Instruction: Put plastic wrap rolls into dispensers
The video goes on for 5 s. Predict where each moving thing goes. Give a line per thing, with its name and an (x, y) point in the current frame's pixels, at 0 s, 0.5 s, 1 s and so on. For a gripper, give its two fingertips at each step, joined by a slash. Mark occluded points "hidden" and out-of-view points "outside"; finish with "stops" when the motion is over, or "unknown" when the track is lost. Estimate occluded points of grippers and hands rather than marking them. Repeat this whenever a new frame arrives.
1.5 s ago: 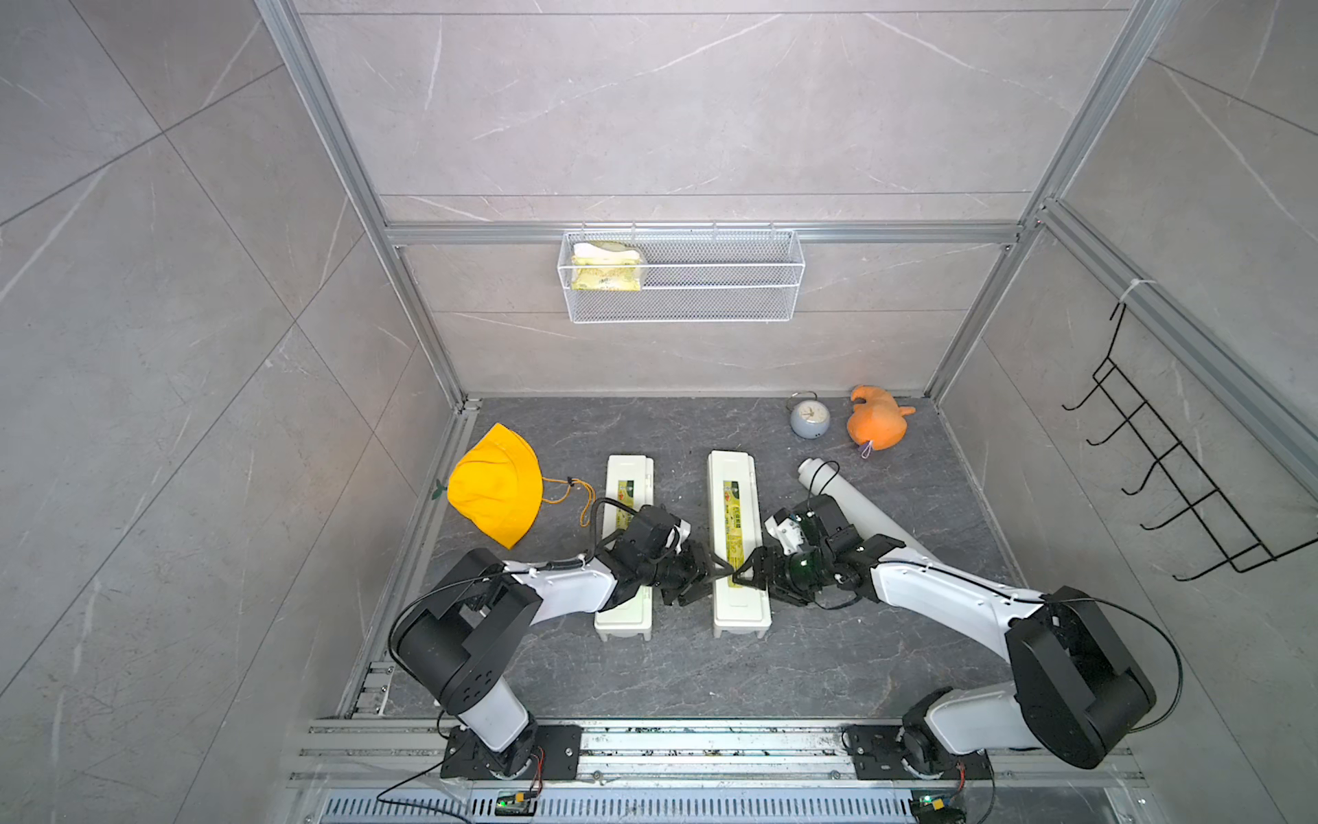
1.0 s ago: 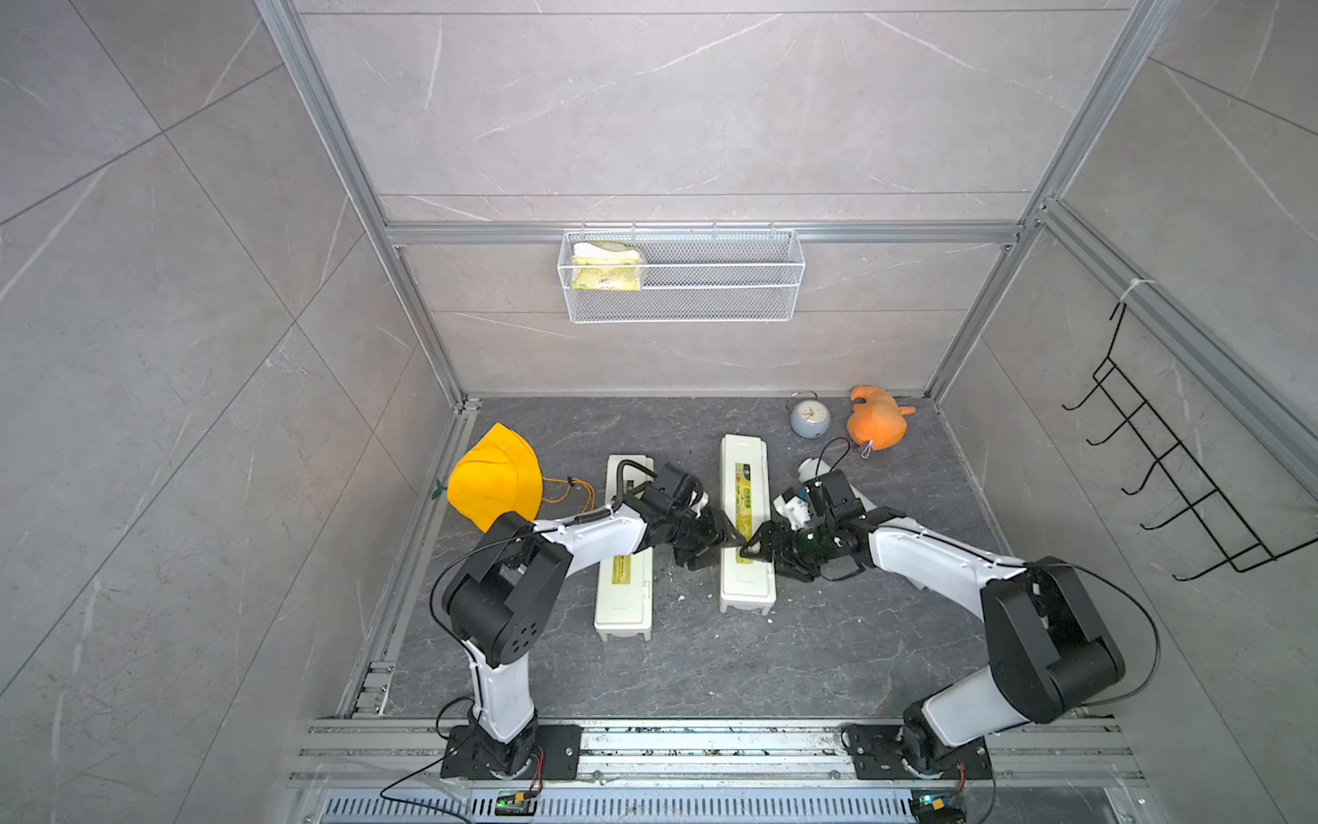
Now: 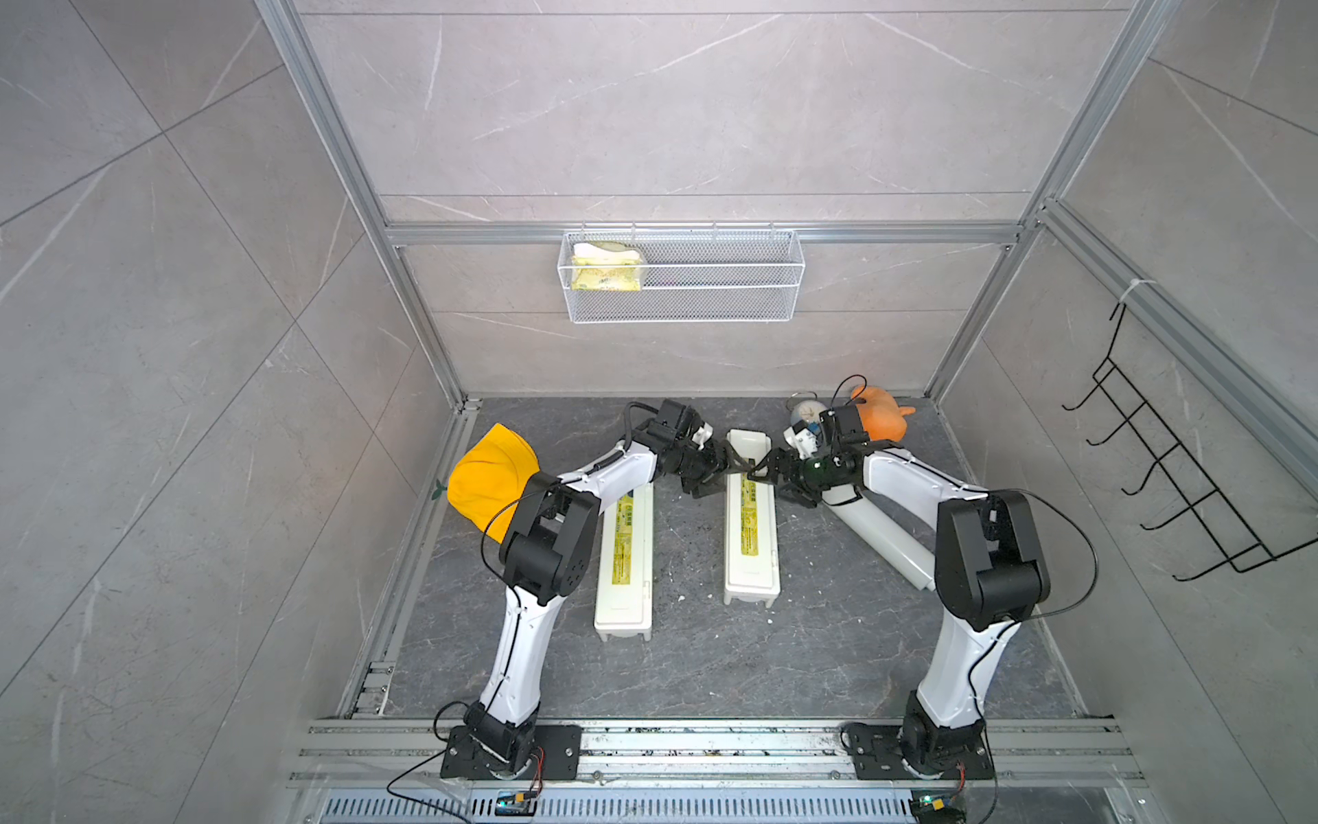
robot's left gripper: (727, 486)/(750, 468) (732, 474)/(749, 458) (735, 471)/(746, 455) (724, 482)/(736, 469) (720, 504)/(738, 487) (700, 511)/(719, 496) (691, 524)/(709, 510) (698, 520)/(715, 507) (705, 515)/(722, 500) (714, 510)/(732, 493) (716, 510)/(735, 493)
robot's right gripper: (748, 477)/(774, 495) (746, 472)/(768, 488) (747, 470)/(767, 487) (743, 476)/(762, 490) (740, 494)/(781, 501) (731, 507)/(776, 507) (725, 513)/(772, 511) (723, 515)/(770, 513) (720, 516)/(763, 518) (719, 517)/(764, 519) (743, 509)/(791, 507)

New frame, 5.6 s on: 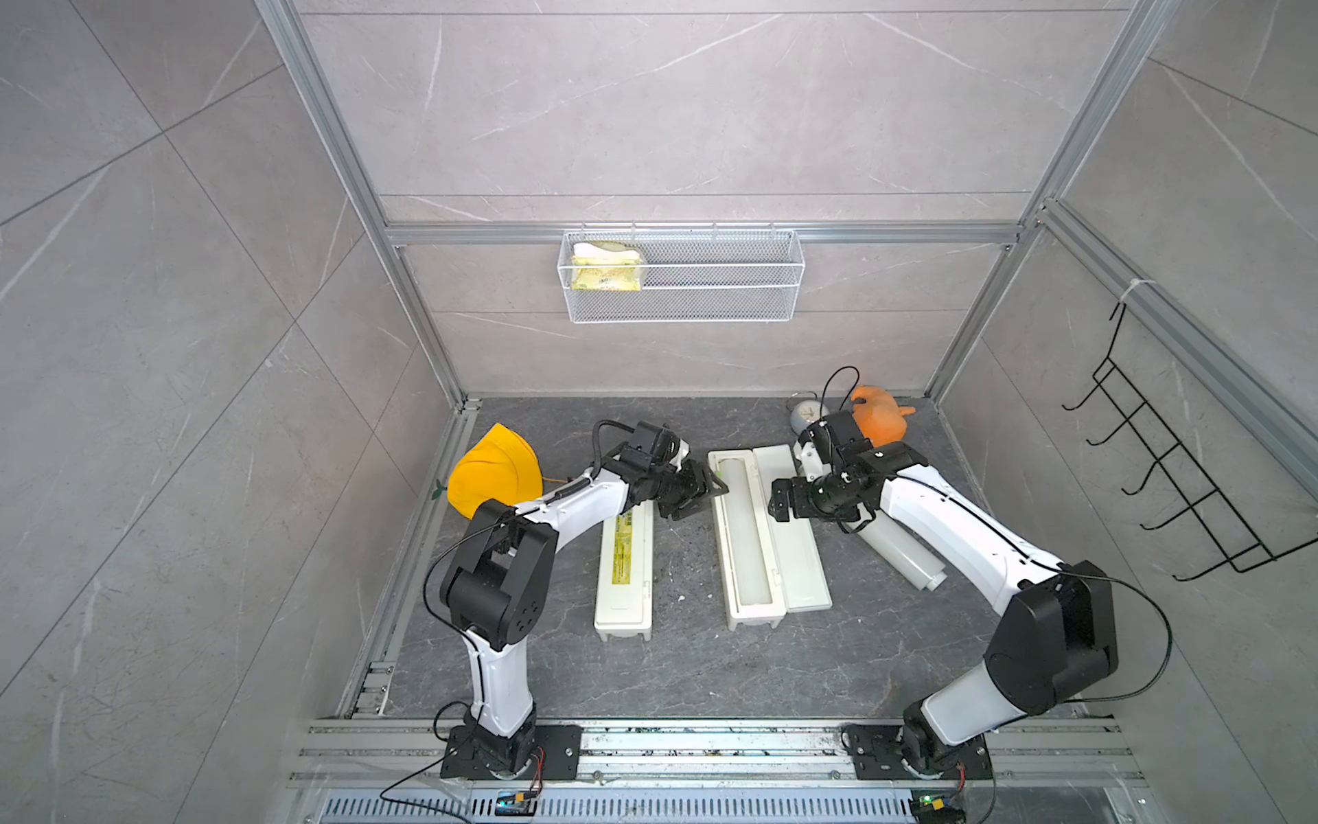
white dispenser base tray: (626, 548) (628, 548) (635, 548) (643, 548) (649, 548) (651, 548) (652, 547) (652, 547) (654, 553) (670, 572) (671, 574)
white dispenser lid with yellow label: (626, 544) (628, 544) (635, 544) (643, 544) (649, 544) (651, 544) (652, 543) (652, 543) (654, 549) (670, 570) (671, 572)
robot's left gripper: (707, 505)/(728, 490) (658, 511)/(689, 495) (572, 554)/(593, 534) (590, 584)/(605, 566) (616, 593)/(632, 575) (607, 596)/(622, 577) (594, 599)/(611, 579) stops
robot's right gripper: (770, 511)/(819, 511) (755, 512)/(803, 510) (663, 536)/(710, 530) (615, 524)/(659, 521) (607, 516)/(654, 505) (613, 521)/(656, 496) (614, 514)/(655, 491) (611, 515)/(653, 494) (609, 527)/(648, 506) (634, 547)/(681, 533) (630, 545)/(674, 523)

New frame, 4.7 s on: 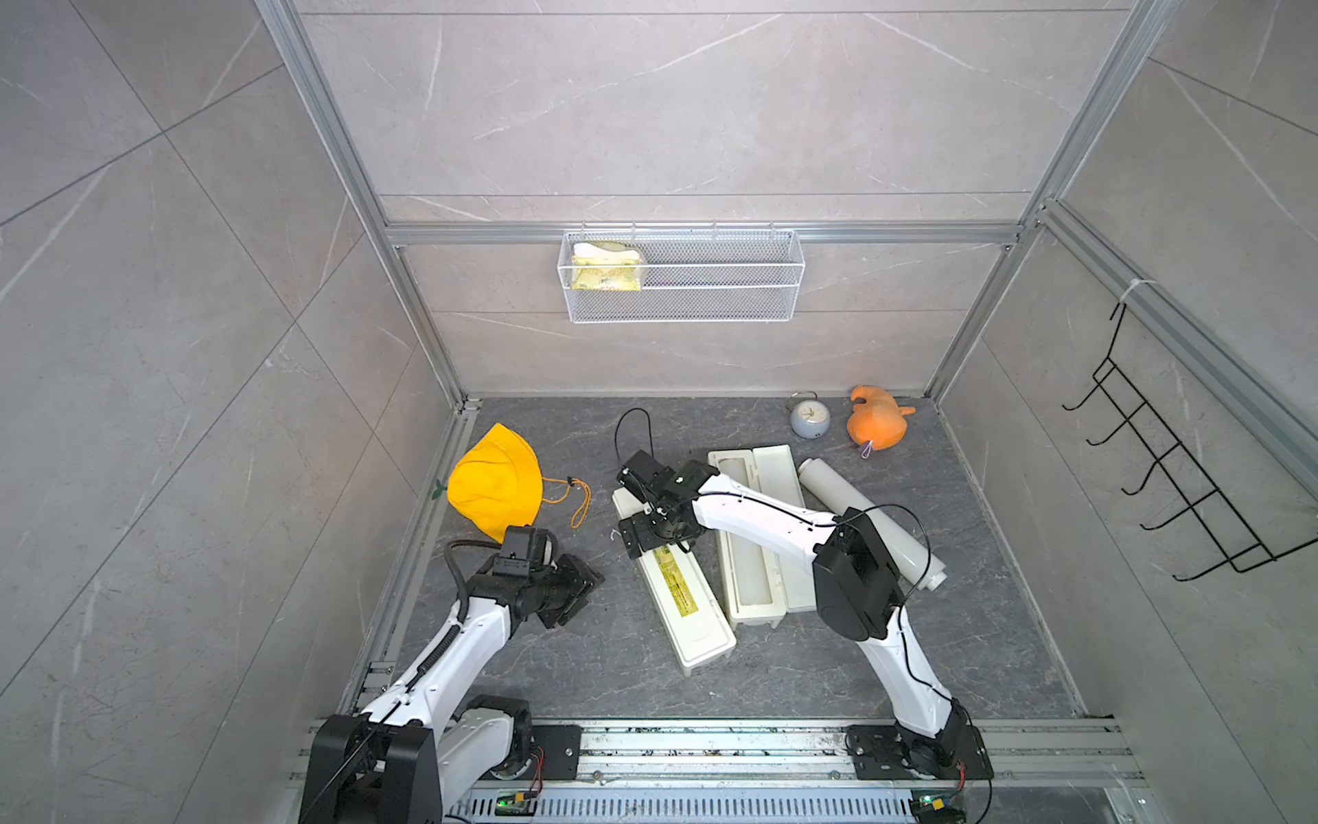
white dispenser base tray: (673, 577) (669, 573) (677, 556) (676, 549) (668, 544) (662, 541) (657, 540) (657, 540) (654, 541) (645, 540) (628, 538)
white dispenser lid with yellow label: (673, 575) (669, 571) (691, 550) (696, 541) (688, 536) (681, 533) (678, 531) (678, 531) (682, 529) (696, 517) (706, 505)
robot's left gripper: (586, 599)/(602, 578) (586, 599)/(602, 578) (585, 591)/(609, 563) (599, 509)/(619, 488) (610, 475)/(623, 461) (616, 456)/(622, 445) (620, 453)/(621, 444) (613, 450)/(614, 441) (614, 452)/(614, 440) (593, 456)/(593, 442) (581, 461)/(586, 445)
robot's right gripper: (632, 546)/(679, 530) (631, 549)/(675, 526) (636, 546)/(675, 532) (645, 510)/(673, 508) (639, 507)/(657, 510) (636, 493)/(647, 498) (630, 499)/(638, 505) (630, 498)/(636, 503) (632, 497)/(638, 502) (666, 467)/(671, 482) (672, 467)/(700, 473)

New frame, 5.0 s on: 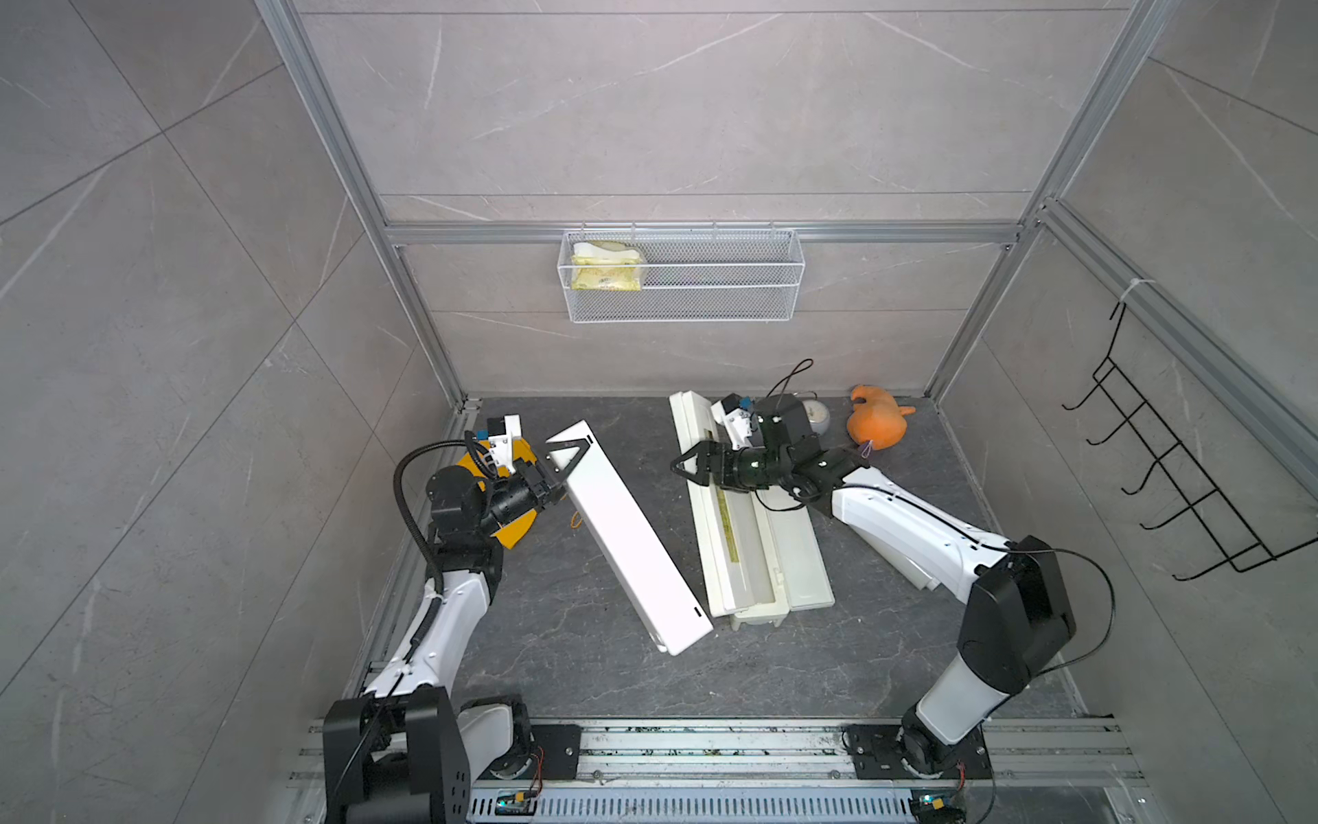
white dispenser base tray: (628, 538) (618, 551) (612, 558) (612, 558) (618, 558) (627, 546) (632, 542) (638, 541) (642, 547) (622, 554) (624, 564)
white dispenser lid with yellow label: (706, 505) (693, 533) (683, 552) stops
robot's left gripper: (581, 461)/(586, 445) (560, 477)/(567, 457) (562, 486)/(568, 464) (562, 486)/(569, 464) (573, 487)/(580, 465) (588, 475)/(593, 454) (589, 457)/(591, 437) (550, 433)/(551, 410) (517, 454)/(530, 425) (519, 517)/(540, 483) (527, 541)/(546, 504)
robot's right gripper: (672, 467)/(700, 473) (648, 510)/(686, 509) (650, 518)/(698, 513) (656, 521)/(703, 511) (639, 496)/(669, 495) (606, 535)/(620, 535) (604, 536)/(605, 536) (615, 538)/(615, 538) (612, 530)/(613, 530) (593, 538)/(595, 538) (589, 537)/(620, 536)

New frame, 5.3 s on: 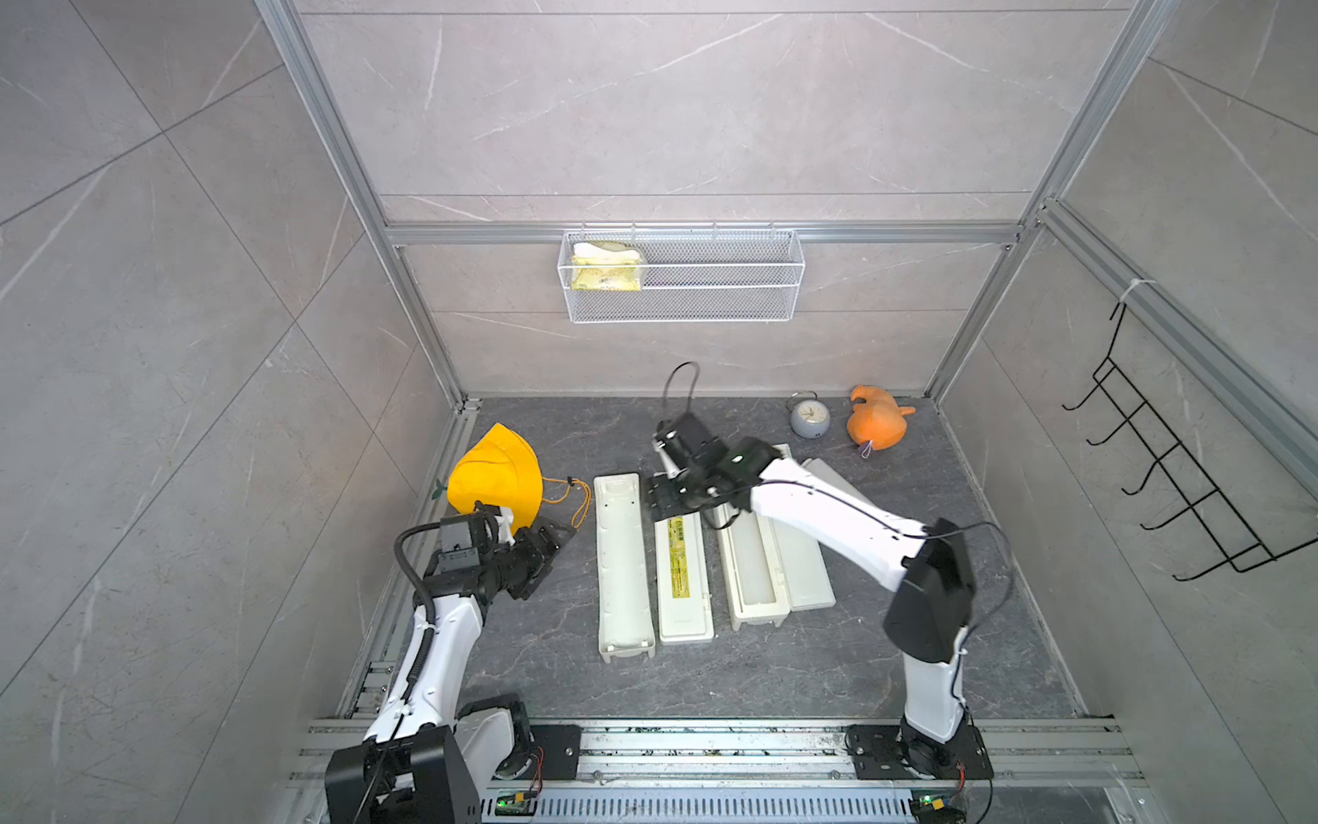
plastic wrap roll: (871, 523) (871, 523) (871, 523) (868, 529) (866, 536) (865, 538) (865, 538) (858, 508) (797, 505) (702, 523) (614, 541)
robot's left gripper: (551, 565)/(573, 531) (566, 581)/(596, 549) (565, 565)/(597, 534) (566, 563)/(598, 532) (567, 561)/(598, 530) (570, 559)/(600, 529) (569, 560)/(600, 530) (565, 557)/(597, 528) (557, 548)/(587, 518) (551, 552)/(581, 521) (550, 560)/(579, 527)
robot's right gripper: (645, 505)/(681, 496) (821, 493)/(866, 483) (840, 520)/(878, 504) (835, 519)/(867, 509) (836, 528)/(877, 528) (837, 542)/(887, 540) (844, 536)/(877, 535) (846, 518)/(881, 520) (755, 497)/(788, 501) (614, 535)/(644, 541) (593, 533)/(624, 539)

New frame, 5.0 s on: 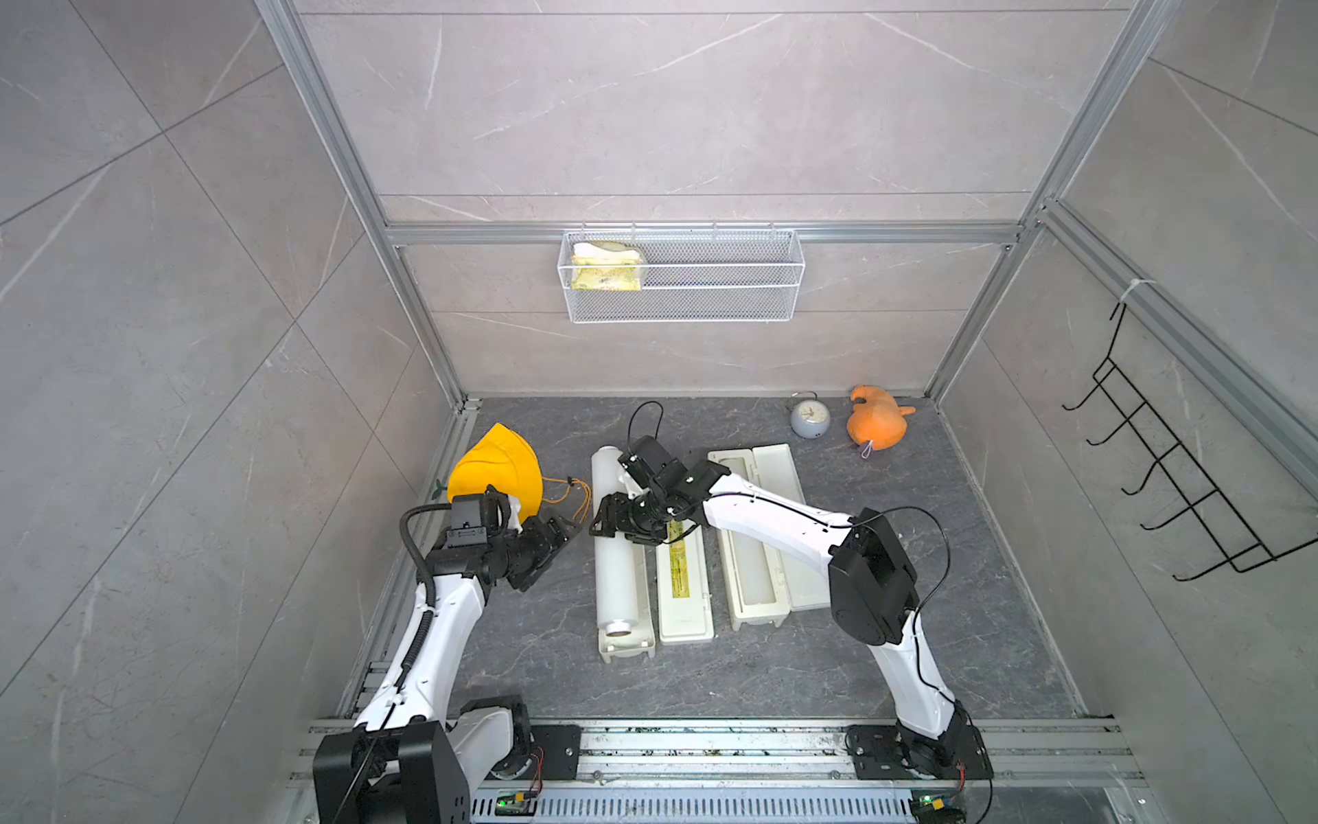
plastic wrap roll: (614, 540) (624, 562) stops
robot's right gripper: (592, 532)/(622, 537) (600, 557)/(632, 558) (598, 558)/(635, 559) (602, 529)/(644, 527) (632, 527)/(677, 522) (647, 533)/(697, 526) (656, 533)/(705, 528) (652, 525)/(699, 522) (653, 527)/(699, 525) (658, 520)/(702, 519) (622, 516)/(664, 517)

